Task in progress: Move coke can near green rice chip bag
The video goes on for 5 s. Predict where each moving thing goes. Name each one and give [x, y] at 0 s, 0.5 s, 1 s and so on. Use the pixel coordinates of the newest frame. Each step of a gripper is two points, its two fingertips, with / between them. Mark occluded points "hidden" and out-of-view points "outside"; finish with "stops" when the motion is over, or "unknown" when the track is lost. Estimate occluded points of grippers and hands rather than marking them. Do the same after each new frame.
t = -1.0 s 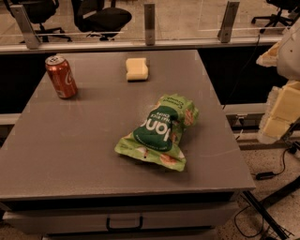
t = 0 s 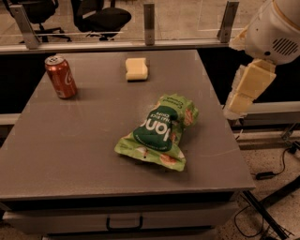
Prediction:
robot gripper with yellow fingers: [231, 116]/[231, 45] [195, 102]/[202, 39] [163, 91]/[177, 35] [131, 85]/[145, 34] [100, 81]/[113, 34] [83, 84]/[96, 39] [70, 86]/[83, 43] [58, 88]/[73, 46] [46, 89]/[62, 48] [44, 88]/[58, 52] [51, 84]/[62, 61]

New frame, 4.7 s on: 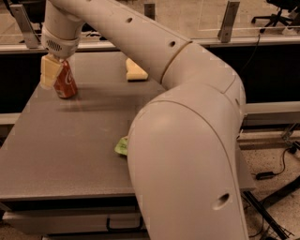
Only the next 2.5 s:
red coke can: [61, 77] [65, 78] [80, 80] [101, 81] [120, 87] [133, 93]
robot gripper with yellow fingers: [45, 87]/[58, 55] [54, 83]/[64, 64] [72, 83]/[80, 68] [94, 86]/[101, 70] [115, 92]/[121, 75] [128, 98]/[134, 81]

